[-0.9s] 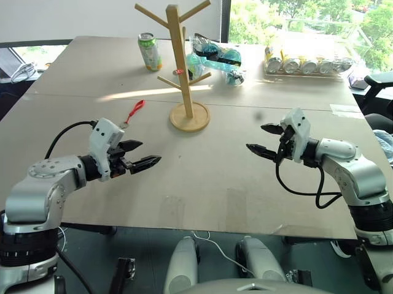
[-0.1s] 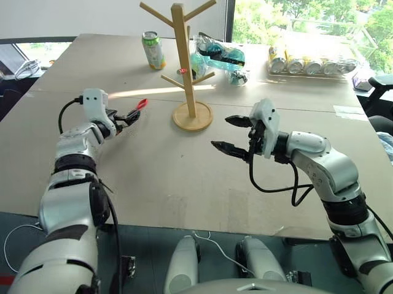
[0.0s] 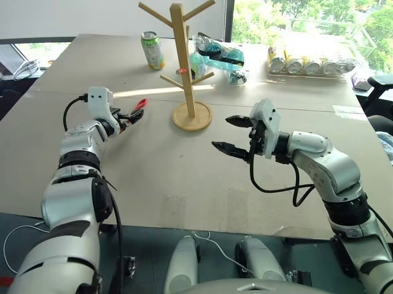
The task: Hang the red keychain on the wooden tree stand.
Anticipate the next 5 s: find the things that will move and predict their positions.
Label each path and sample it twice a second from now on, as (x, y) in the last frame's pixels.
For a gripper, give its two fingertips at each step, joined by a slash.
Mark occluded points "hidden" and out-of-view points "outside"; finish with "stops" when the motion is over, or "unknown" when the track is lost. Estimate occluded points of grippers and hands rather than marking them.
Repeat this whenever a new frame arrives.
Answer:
red keychain: (134, 113) (135, 113) (135, 113) (134, 113) (133, 113) (132, 112) (130, 111) (125, 97) (124, 88) (166, 86) (172, 82)
left gripper: (121, 110)/(144, 110) (127, 110)/(141, 111) (134, 111)/(138, 112) (131, 111)/(138, 112) (125, 110)/(139, 111) (129, 112)/(133, 113) (129, 112)/(131, 113) (122, 98)/(124, 100) (120, 93)/(123, 94) (159, 92)/(162, 93) (165, 89)/(168, 91)
right gripper: (225, 119)/(211, 142) (231, 118)/(216, 140) (237, 117)/(220, 138) (239, 116)/(222, 137) (240, 116)/(222, 137) (241, 115)/(223, 136) (242, 115)/(223, 135) (239, 115)/(221, 136) (226, 111)/(212, 138) (229, 94)/(211, 123) (234, 88)/(213, 117)

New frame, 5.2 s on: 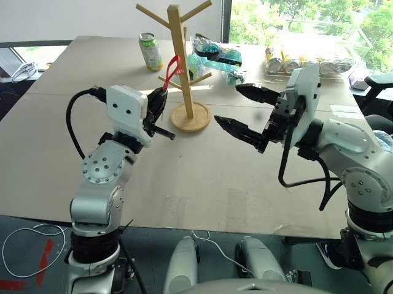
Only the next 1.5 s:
red keychain: (170, 81) (176, 82) (183, 84) (187, 91)
left gripper: (164, 88)/(167, 89) (158, 90)/(169, 95) (151, 91)/(172, 101) (140, 98)/(168, 113)
right gripper: (235, 87)/(214, 116) (238, 86)/(217, 114) (240, 87)/(219, 114) (244, 92)/(225, 118)

